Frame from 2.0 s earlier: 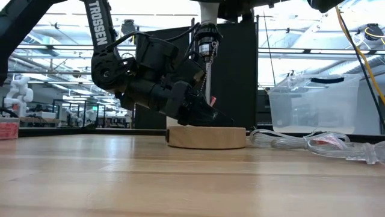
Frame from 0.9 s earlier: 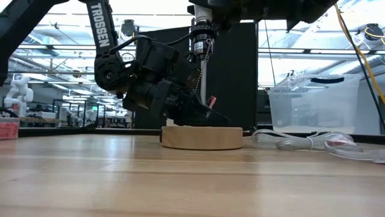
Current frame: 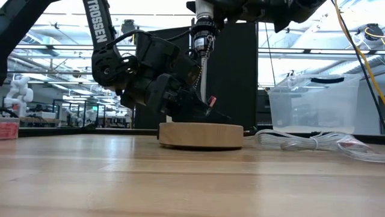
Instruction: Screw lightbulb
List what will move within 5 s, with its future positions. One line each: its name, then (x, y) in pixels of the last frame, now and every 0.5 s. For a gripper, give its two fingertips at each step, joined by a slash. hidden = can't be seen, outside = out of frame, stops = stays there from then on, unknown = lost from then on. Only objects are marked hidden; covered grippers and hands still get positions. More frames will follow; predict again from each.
white light bulb: (205, 2) (207, 2) (207, 2) (208, 3) (209, 4) (207, 4) (205, 4) (205, 3) (232, 1) (252, 7) (246, 28)
robot's left gripper: (223, 137)/(222, 137) (223, 138)/(223, 137) (223, 138)/(223, 138) (226, 138)/(226, 138) (226, 136)/(226, 136) (227, 136)/(227, 137) (226, 136)/(225, 136) (224, 136)/(223, 136) (224, 137)/(223, 137) (230, 126)/(229, 126) (225, 124)/(224, 123)
robot's right gripper: outside outside/(189, 9) (224, 0)/(219, 18) (209, 19)/(216, 30) (193, 1)/(208, 12) (189, 5)/(200, 14) (188, 2)/(195, 10) outside/(190, 3) outside (239, 3)/(238, 10) (244, 38)/(243, 44)

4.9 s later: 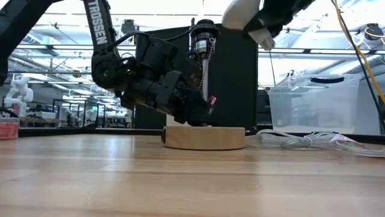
white light bulb: (247, 20) (242, 57) (242, 88) (242, 113) (244, 114) (244, 115) (244, 118) (245, 121) (244, 123) (242, 122) (233, 122)
lamp with round wooden base: (205, 101) (181, 99) (179, 99) stops
bundled clear power cord: (315, 142) (304, 143) stops
robot's left gripper: (229, 126)/(228, 125) (198, 106)/(197, 105) (196, 106)/(195, 105) (188, 119)/(182, 113) (161, 86)/(154, 79) (124, 64)/(122, 61) (111, 55)/(111, 55) stops
robot's right gripper: (242, 30)/(241, 36) (243, 72)/(242, 75) (245, 124)/(245, 122) (246, 130)/(245, 128) (248, 131)/(247, 129) (248, 131)/(247, 129) (247, 135)/(249, 133) (250, 144)/(251, 142) (251, 145)/(252, 142) (251, 136)/(249, 134) (243, 51)/(240, 55)

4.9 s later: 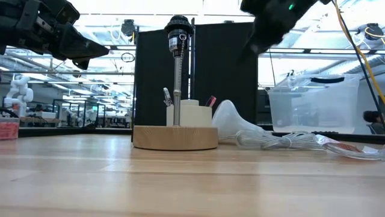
robot's left gripper: (109, 54)/(109, 54) (110, 55)/(110, 55) (105, 48)/(105, 48) (96, 55)/(96, 55) (98, 60)/(98, 60) (98, 64)/(98, 64) stops
robot's right gripper: (237, 65)/(234, 67) (270, 34)/(270, 34) (299, 43)/(299, 43) (307, 52)/(307, 52) (311, 49)/(311, 49) stops

